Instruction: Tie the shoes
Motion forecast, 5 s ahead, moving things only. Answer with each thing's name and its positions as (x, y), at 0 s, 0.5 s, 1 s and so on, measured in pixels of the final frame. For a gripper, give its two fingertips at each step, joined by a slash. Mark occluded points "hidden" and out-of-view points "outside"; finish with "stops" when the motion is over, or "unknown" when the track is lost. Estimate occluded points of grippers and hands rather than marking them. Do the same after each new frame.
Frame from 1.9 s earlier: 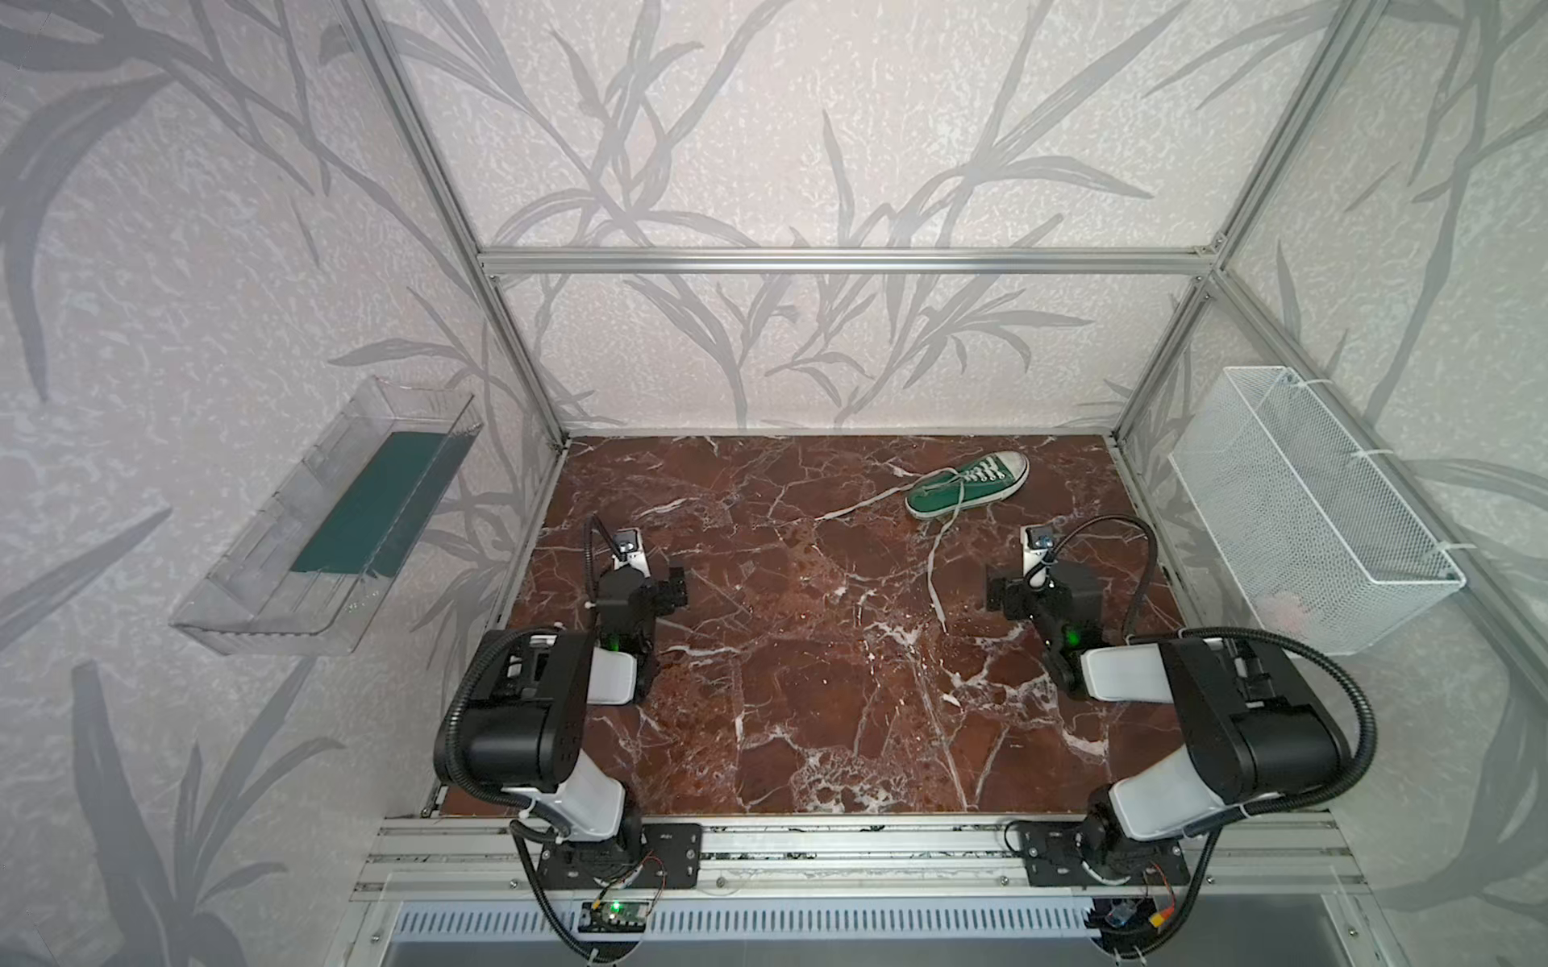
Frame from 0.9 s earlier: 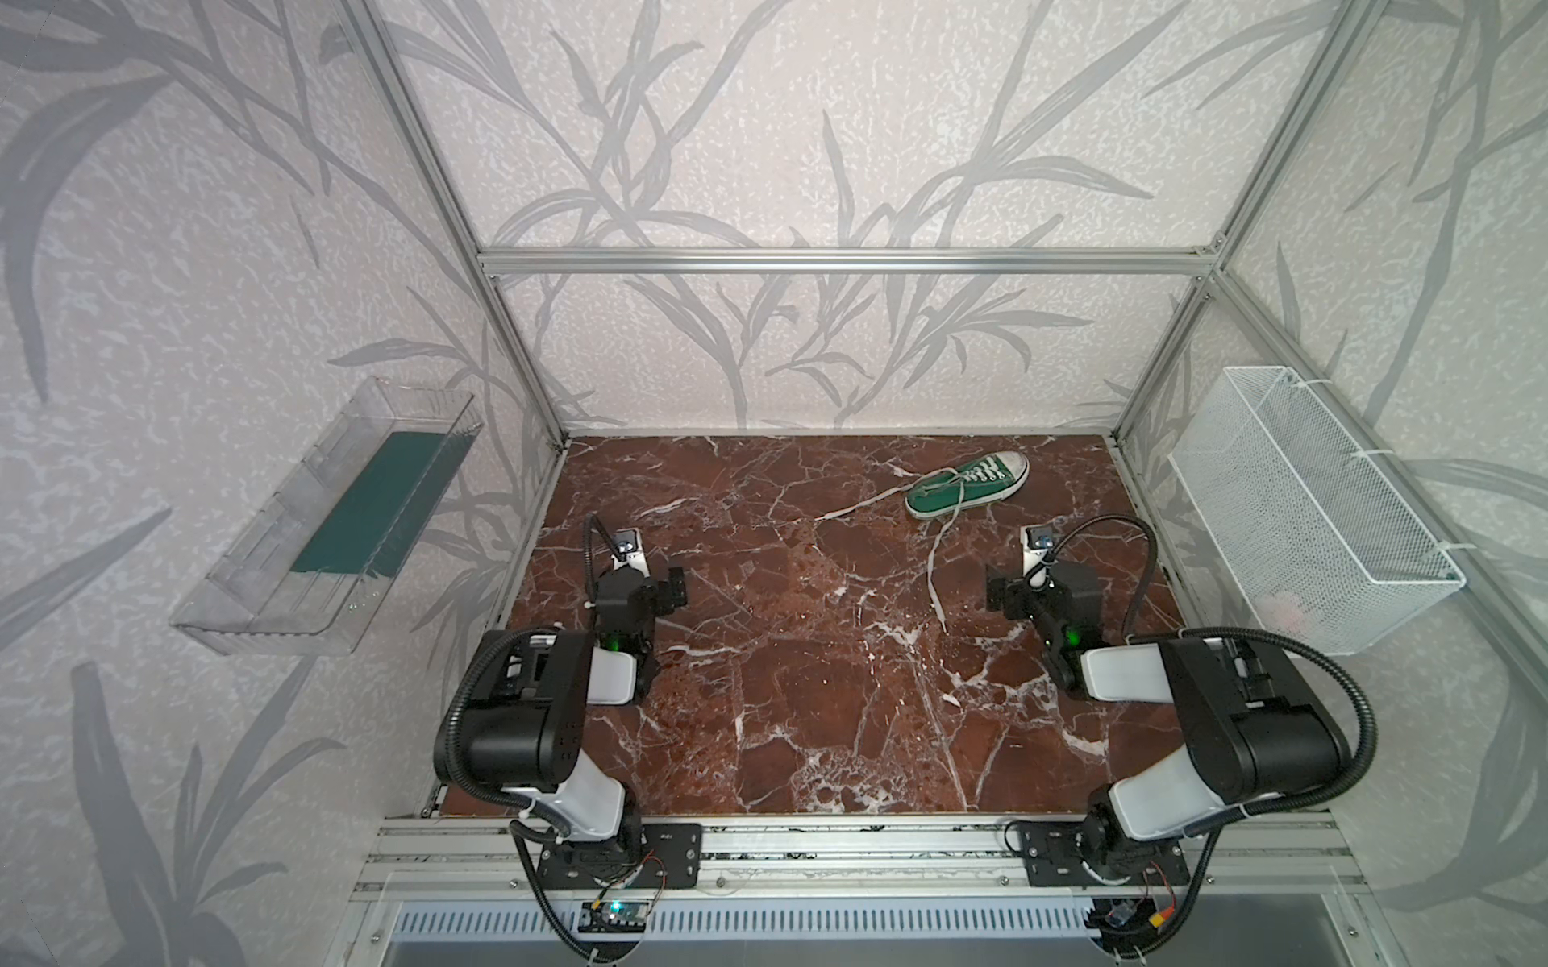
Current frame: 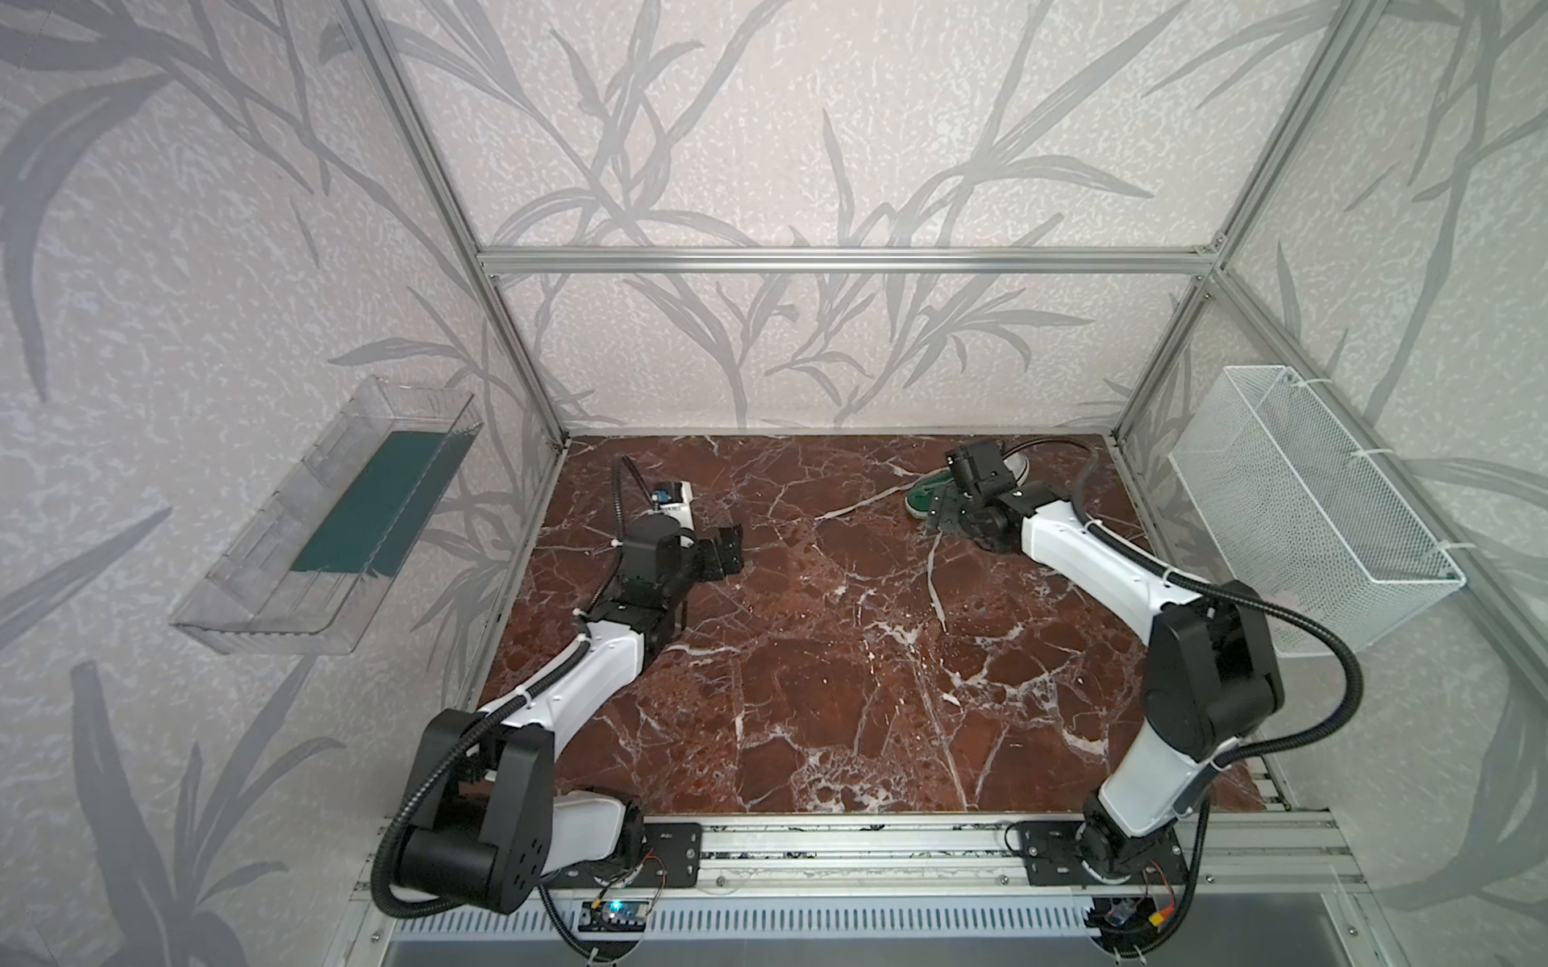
green sneaker with white laces: (967, 483) (967, 483) (966, 483) (963, 483) (949, 486) (881, 519) (854, 584) (859, 600) stops
robot's left gripper: (688, 533)/(738, 528) (714, 547)/(761, 543) (719, 549)/(765, 545) (719, 549)/(765, 545) (710, 543)/(758, 540) (698, 557)/(748, 552) (687, 564)/(738, 557) (683, 581)/(734, 572) (690, 594)/(739, 584) stops
robot's right gripper: (940, 509)/(990, 523) (914, 487)/(944, 496) (911, 480)/(932, 485) (916, 484)/(916, 484) (905, 488)/(905, 488) (858, 546)/(858, 546) (854, 628)/(854, 628) (853, 627)/(873, 622) (949, 659)/(972, 671) (963, 681)/(980, 694) (956, 694)/(965, 703)

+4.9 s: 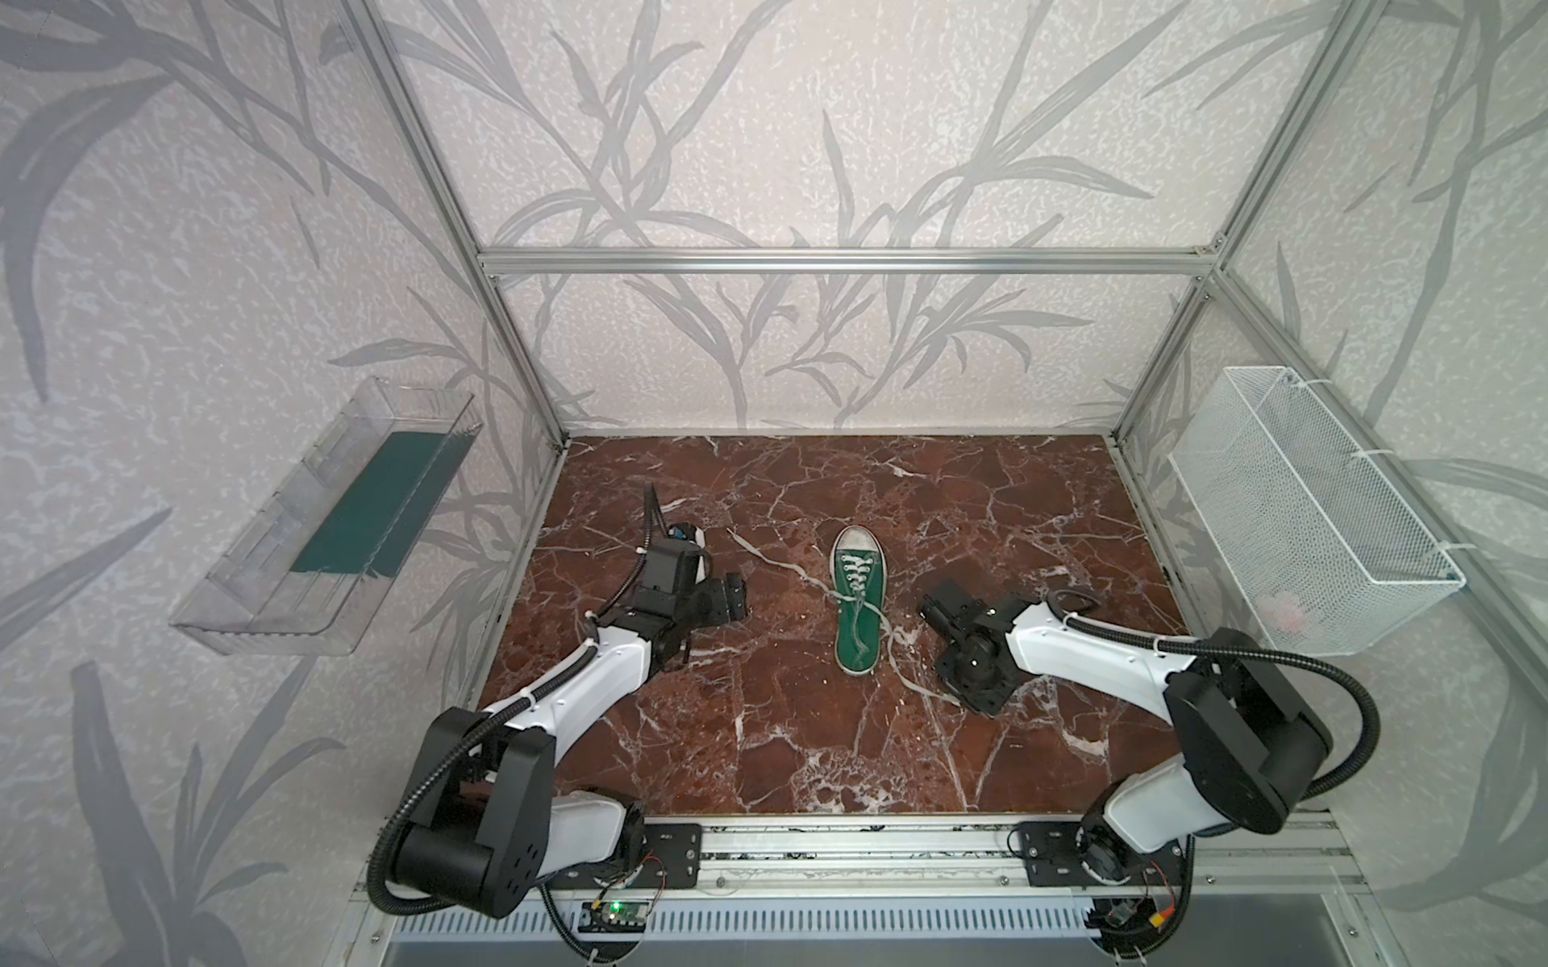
robot's left gripper: (697, 594)/(745, 586) (698, 594)/(746, 587) (697, 597)/(744, 589) (690, 599)/(738, 589) (690, 608)/(738, 598) (695, 612)/(741, 601) (698, 609)/(743, 599) (720, 571)/(750, 563) (748, 554)/(774, 549) stops
robot's right gripper: (956, 691)/(967, 701) (961, 697)/(962, 698) (935, 588)/(935, 588) (818, 512)/(818, 512) (780, 530)/(780, 530) (769, 526)/(769, 526) (767, 536)/(790, 529) (831, 503)/(859, 499) (901, 513)/(931, 511) (917, 516)/(947, 515) (932, 518)/(962, 517)

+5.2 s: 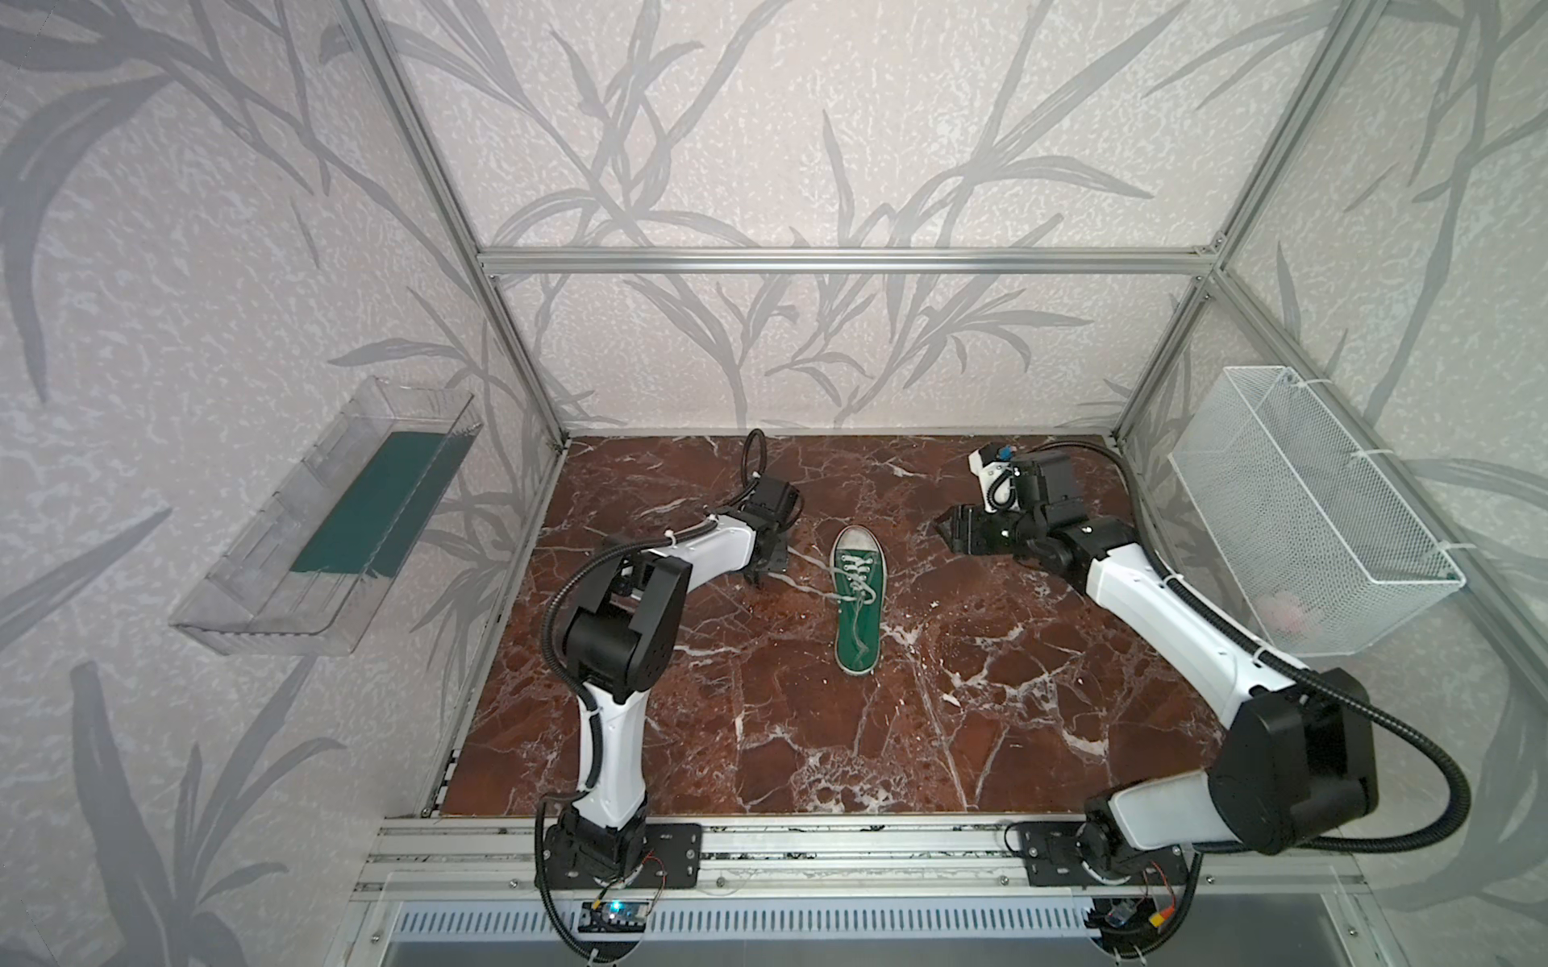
robot's left gripper: (759, 557)/(759, 557) (818, 512)/(818, 512) (938, 529)/(938, 529) (963, 585)/(963, 585) (960, 577)/(972, 585) (922, 542)/(946, 555) (844, 525)/(873, 534) (809, 543)/(839, 550) stops
robot's right gripper: (936, 523)/(967, 523) (978, 547)/(1008, 552) (1038, 535)/(1071, 544) (1037, 537)/(1070, 547) (1033, 536)/(1067, 546) (1016, 549)/(1047, 559) (947, 568)/(976, 575) (929, 580)/(958, 588) (934, 596)/(964, 603) (927, 658)/(961, 661) (937, 669)/(962, 665)

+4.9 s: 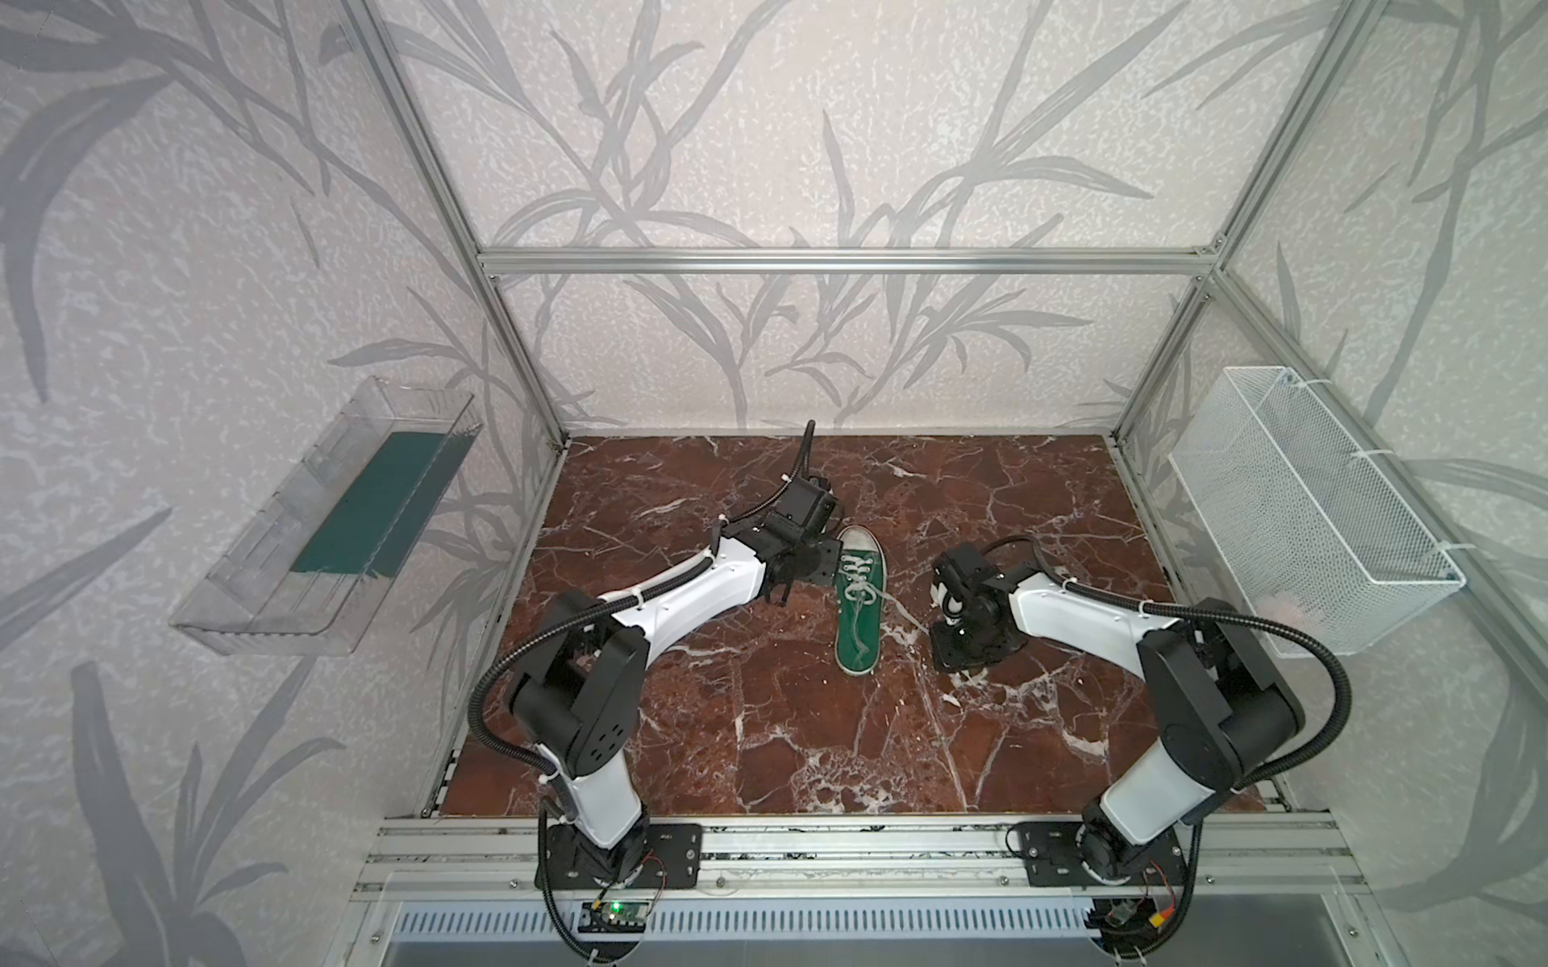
robot's left gripper: (807, 553)/(837, 560) (808, 554)/(838, 560) (811, 557)/(841, 563) (819, 563)/(846, 567) (828, 585)/(856, 590) (837, 595)/(864, 599) (841, 598)/(868, 601) (842, 599)/(869, 601) (845, 600)/(870, 602) (853, 606)/(876, 608) (857, 610)/(877, 611)
robot's right gripper: (934, 666)/(959, 663) (952, 675)/(963, 673) (946, 665)/(946, 665) (907, 574)/(907, 574) (884, 589)/(884, 590) (879, 583)/(879, 583) (873, 580)/(873, 580) (869, 581)/(869, 581) (869, 589)/(869, 589) stops

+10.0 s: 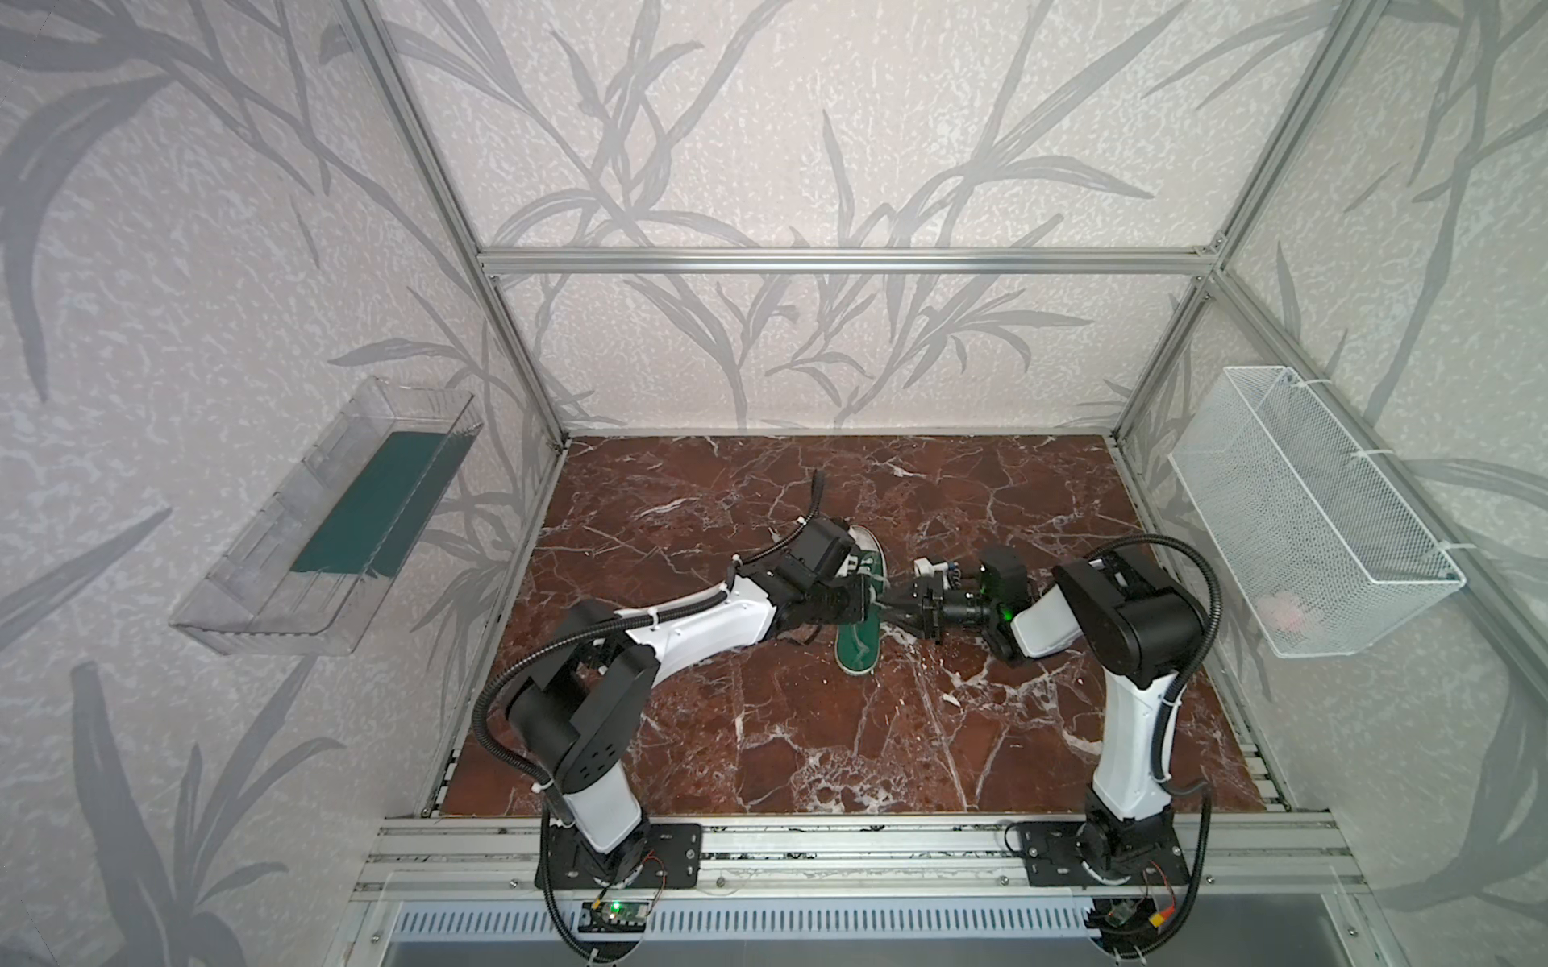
robot's left gripper: (868, 603)/(868, 603) (871, 586)/(871, 586) (878, 527)/(878, 527) (879, 519)/(879, 519) (856, 520)/(873, 519) (791, 552)/(816, 546) (821, 571)/(839, 556) (826, 572)/(841, 556) (833, 570)/(840, 563) (836, 566)/(836, 566) (819, 559)/(819, 559)
robot's right gripper: (879, 601)/(880, 614) (891, 585)/(893, 598) (893, 566)/(903, 566) (865, 551)/(874, 548) (868, 550)/(868, 550) (870, 555)/(870, 555) (871, 552)/(871, 552) (871, 553)/(871, 553) (871, 553)/(871, 553) (872, 557)/(872, 557) (897, 559)/(897, 558)

